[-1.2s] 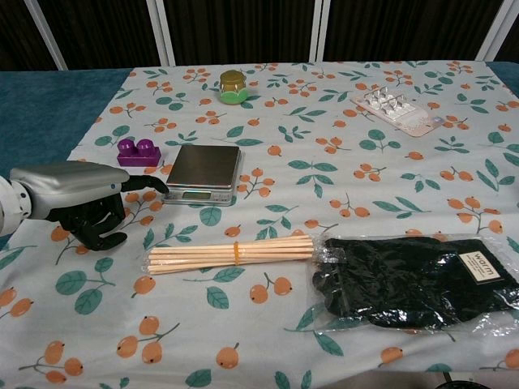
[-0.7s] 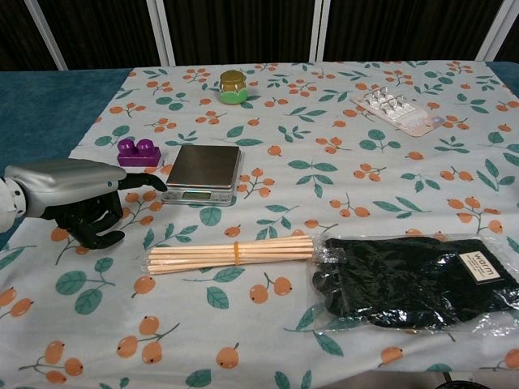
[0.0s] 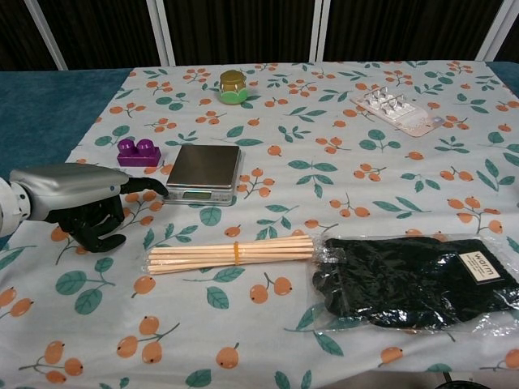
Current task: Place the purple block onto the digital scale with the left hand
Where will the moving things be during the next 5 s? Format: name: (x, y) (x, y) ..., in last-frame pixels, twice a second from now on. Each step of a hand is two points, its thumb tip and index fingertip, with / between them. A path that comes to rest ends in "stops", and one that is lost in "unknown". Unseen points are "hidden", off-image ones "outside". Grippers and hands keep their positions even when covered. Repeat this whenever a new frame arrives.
purple block: (139, 154) (139, 154) (139, 154) (139, 154) (139, 154) (139, 154) (139, 154) (139, 154) (139, 154) (158, 149) (187, 142)
left robot hand: (124, 237)/(167, 194) (127, 237)/(170, 194) (131, 238)/(174, 195) (133, 237)/(175, 196) (125, 196)/(159, 142) (112, 129)/(132, 53) (117, 148)/(140, 90) (128, 159)/(150, 118) (137, 163)/(155, 132) (158, 159)/(175, 133) (188, 153)/(203, 128)

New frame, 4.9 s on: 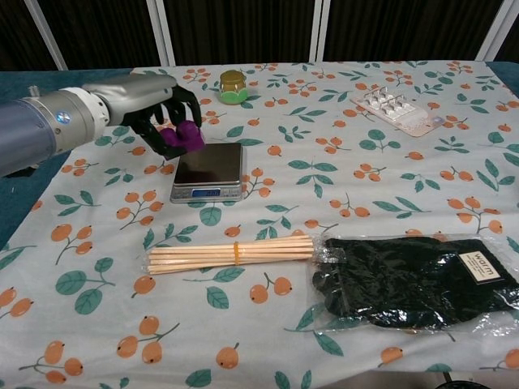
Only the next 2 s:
purple block: (182, 140) (206, 152) (202, 158) stops
left robot hand: (183, 151)/(199, 126) (205, 163)/(222, 137) (197, 180)/(234, 121) (98, 102)/(127, 16) outside

